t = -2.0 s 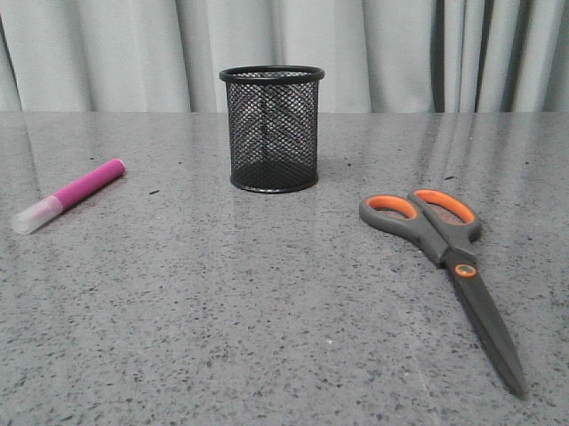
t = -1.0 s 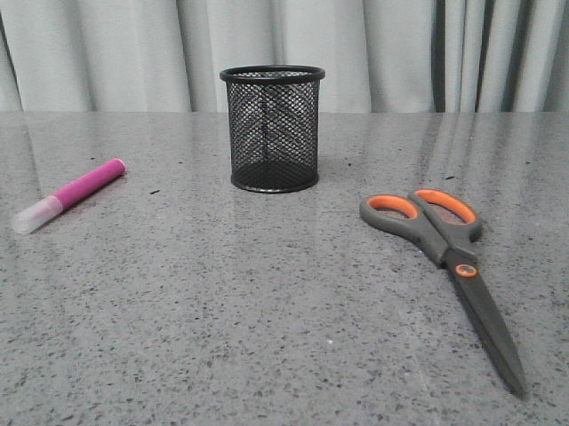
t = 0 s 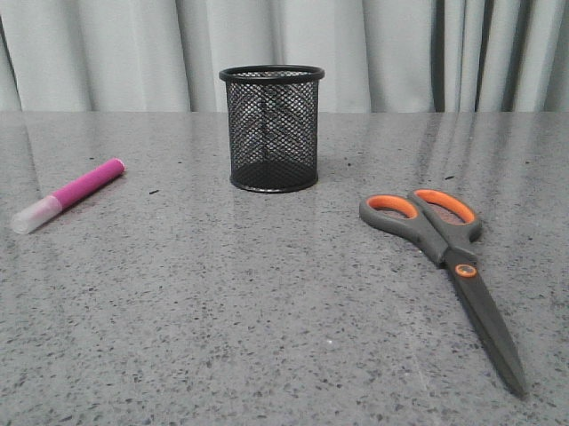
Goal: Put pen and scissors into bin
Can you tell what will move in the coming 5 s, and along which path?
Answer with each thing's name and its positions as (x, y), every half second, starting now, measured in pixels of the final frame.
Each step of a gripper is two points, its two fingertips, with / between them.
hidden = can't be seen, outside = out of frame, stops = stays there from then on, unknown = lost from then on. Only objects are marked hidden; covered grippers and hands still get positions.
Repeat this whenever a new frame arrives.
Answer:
pink pen: (69, 195) (69, 195) (69, 195) (69, 195) (69, 195) (69, 195) (68, 195) hidden (276, 7) (277, 51) (276, 88)
robot's left gripper: outside outside outside (18, 85)/(54, 80) (62, 161)/(95, 159) (82, 187)/(114, 185) (107, 186)/(117, 186) outside outside (307, 1)/outside (311, 17)/(320, 16)

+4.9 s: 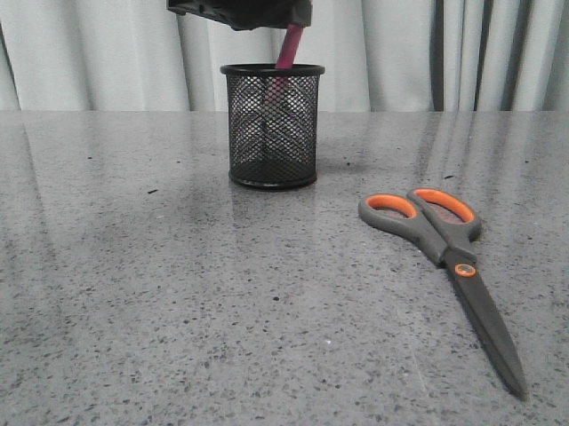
pink pen: (277, 86) (271, 96) (264, 106) (264, 106) (264, 106) (264, 106) (264, 106) (264, 106) (264, 106) (266, 105) (268, 104)
grey and orange scissors: (452, 258) (452, 258) (452, 258) (452, 258) (452, 258) (452, 258) (464, 240) (493, 195) hidden hidden (246, 46)
robot's left gripper: (310, 15)/(319, 13) (299, 10)/(333, 3) outside outside outside outside stops
robot's right gripper: outside outside outside (497, 42)/(552, 44) (411, 189)/(491, 185) (403, 273)/(492, 273) (409, 264)/(464, 261) (472, 209)/(503, 205) outside outside (227, 20)/(244, 21)

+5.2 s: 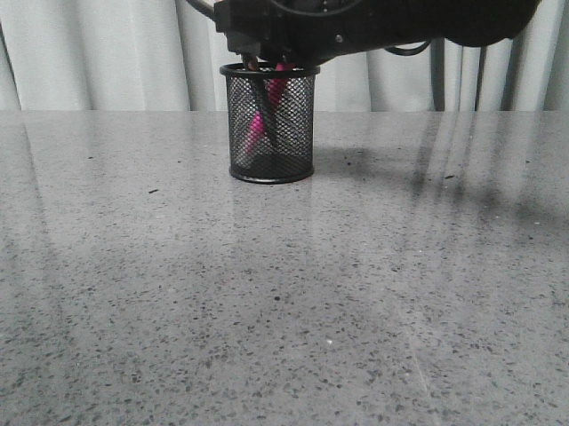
pink pen: (269, 103) (276, 101) (278, 101) stops
grey and orange scissors: (246, 46) (248, 48) (252, 56) (255, 65) stops
robot's right gripper: (230, 41)/(246, 42) (233, 50)/(249, 53) (218, 2)/(260, 15) outside outside outside stops

